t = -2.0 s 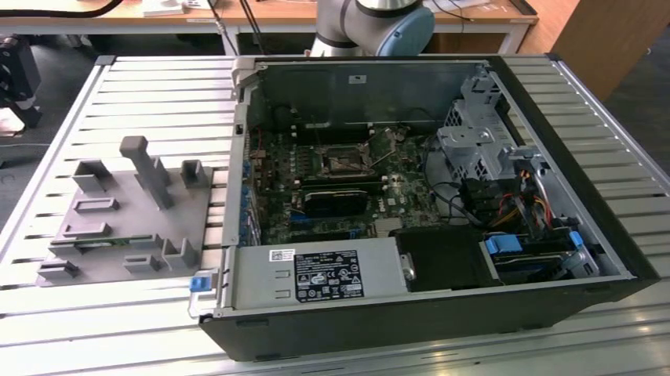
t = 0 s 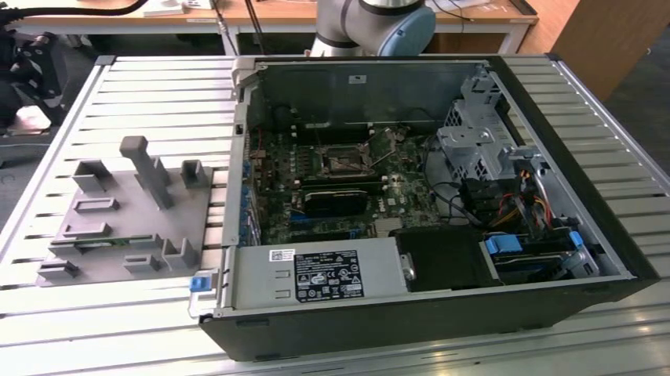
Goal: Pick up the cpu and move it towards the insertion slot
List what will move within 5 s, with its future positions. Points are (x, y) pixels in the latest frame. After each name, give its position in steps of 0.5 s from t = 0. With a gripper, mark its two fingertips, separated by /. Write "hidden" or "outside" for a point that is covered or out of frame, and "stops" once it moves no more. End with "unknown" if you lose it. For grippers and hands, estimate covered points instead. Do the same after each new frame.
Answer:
square silver CPU: (28, 119) (37, 118) (44, 118) (51, 117) (58, 117) (64, 117) (71, 116) (77, 115) (83, 114) (90, 114) (96, 113)
black robot gripper: (7, 124)/(57, 122) (16, 124)/(64, 121) (23, 123)/(71, 121) (30, 123)/(78, 121) (37, 122)/(85, 120) (44, 121)/(92, 118) (50, 119)/(97, 117) (56, 118)/(103, 116) (62, 118)/(109, 115) (68, 117)/(115, 115) (74, 116)/(121, 114)

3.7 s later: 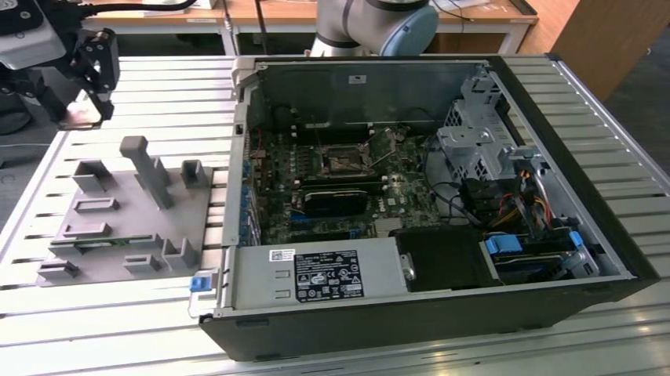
square silver CPU: (80, 115) (86, 114) (92, 113) (98, 113) (104, 111) (110, 110) (115, 109) (120, 109) (124, 108) (129, 107) (134, 106)
black robot gripper: (59, 118)/(106, 116) (65, 117)/(112, 115) (71, 117)/(118, 114) (77, 116)/(124, 114) (83, 115)/(130, 113) (89, 114)/(136, 112) (94, 114)/(141, 112) (99, 113)/(145, 111) (103, 112)/(149, 111) (108, 111)/(153, 110) (113, 110)/(158, 109)

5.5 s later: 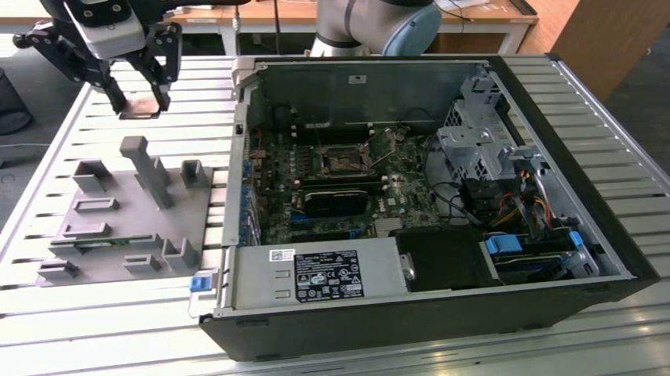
square silver CPU: (140, 106) (147, 105) (154, 103) (160, 102) (165, 101) (171, 100) (177, 99) (183, 99) (190, 98) (198, 97) (205, 96)
black robot gripper: (119, 110)/(164, 109) (127, 109)/(171, 108) (134, 108)/(178, 107) (139, 107)/(183, 106) (145, 106)/(189, 105) (151, 105)/(195, 104) (157, 104)/(200, 103) (164, 104)/(207, 103) (171, 103)/(213, 102) (178, 102)/(220, 101) (185, 101)/(227, 100)

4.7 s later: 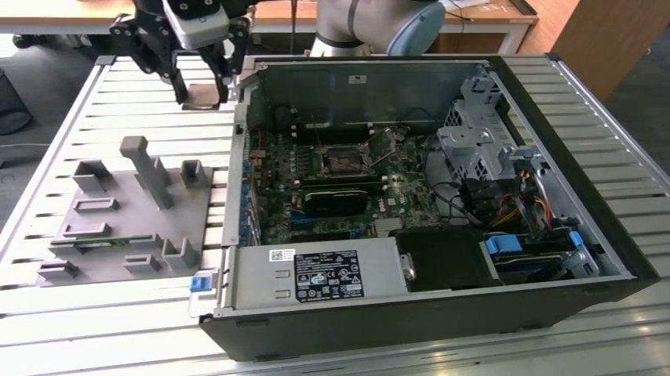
square silver CPU: (201, 96) (208, 95) (215, 95) (222, 94) (228, 93) (236, 92) (243, 90) (249, 87) (254, 86) (257, 85) (261, 85)
black robot gripper: (181, 101)/(223, 100) (188, 100)/(230, 100) (195, 99)/(237, 99) (202, 98)/(243, 98) (209, 97)/(250, 97) (217, 96)/(257, 96) (224, 94)/(264, 94) (230, 91)/(270, 92) (234, 90)/(274, 90) (237, 89)/(277, 90) (242, 88)/(282, 89)

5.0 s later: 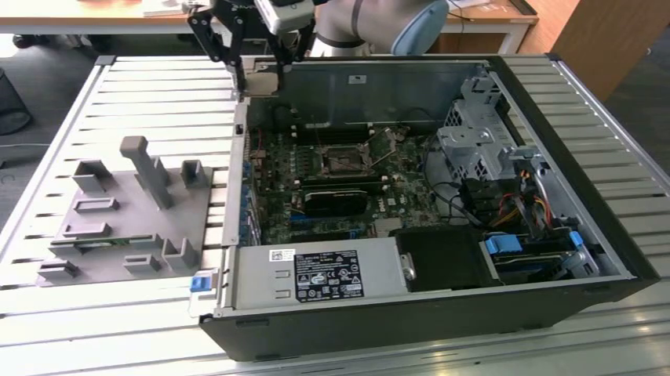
square silver CPU: (261, 85) (265, 83) (270, 82) (275, 81) (278, 80) (283, 79) (287, 78) (292, 77) (298, 75) (303, 74) (308, 73)
black robot gripper: (242, 88)/(282, 89) (246, 87)/(286, 87) (251, 86)/(290, 86) (256, 85)/(295, 85) (260, 85)/(298, 85) (264, 84)/(303, 84) (268, 82)/(307, 83) (274, 81)/(312, 81) (280, 80)/(317, 80) (285, 78)/(322, 78) (290, 77)/(328, 77)

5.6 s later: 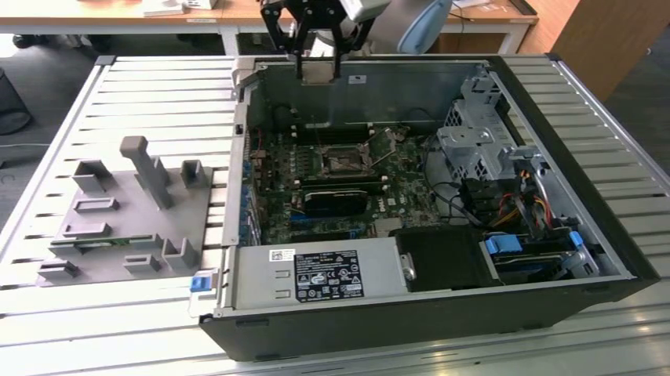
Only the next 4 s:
square silver CPU: (317, 72) (325, 71) (331, 71) (333, 70) (337, 69) (343, 68) (349, 68) (355, 68) (360, 68)
black robot gripper: (299, 76)/(337, 76) (307, 76)/(344, 76) (313, 75)/(350, 75) (315, 74)/(352, 74) (320, 73)/(356, 73) (325, 72)/(361, 72) (331, 72)/(367, 72) (338, 72)/(374, 72) (343, 72)/(379, 72)

